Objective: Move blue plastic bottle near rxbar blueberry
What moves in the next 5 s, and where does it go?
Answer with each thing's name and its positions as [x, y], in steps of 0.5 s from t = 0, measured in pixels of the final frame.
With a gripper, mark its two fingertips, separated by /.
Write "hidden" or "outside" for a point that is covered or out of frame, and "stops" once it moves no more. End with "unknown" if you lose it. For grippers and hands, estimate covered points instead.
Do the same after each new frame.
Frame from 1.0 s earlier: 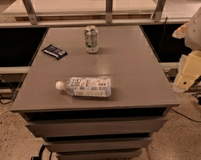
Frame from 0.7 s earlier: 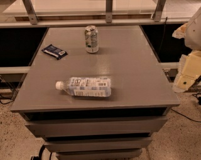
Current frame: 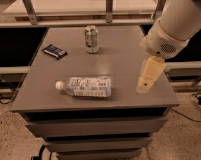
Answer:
clear plastic bottle with blue label: [85, 87] [85, 87] [85, 87] [84, 87] [80, 86] [76, 81] [77, 72] [78, 64] [79, 59] [79, 58] [76, 57]
robot gripper: [141, 91]/[142, 43] [121, 99]/[122, 54] [101, 107]/[102, 64] [92, 106]/[94, 77] [86, 100]/[89, 80] [82, 93]/[86, 76] [81, 84]/[86, 68] [80, 75]/[85, 60] [79, 70]/[85, 56] [77, 67]/[84, 54] [74, 66]/[82, 53]

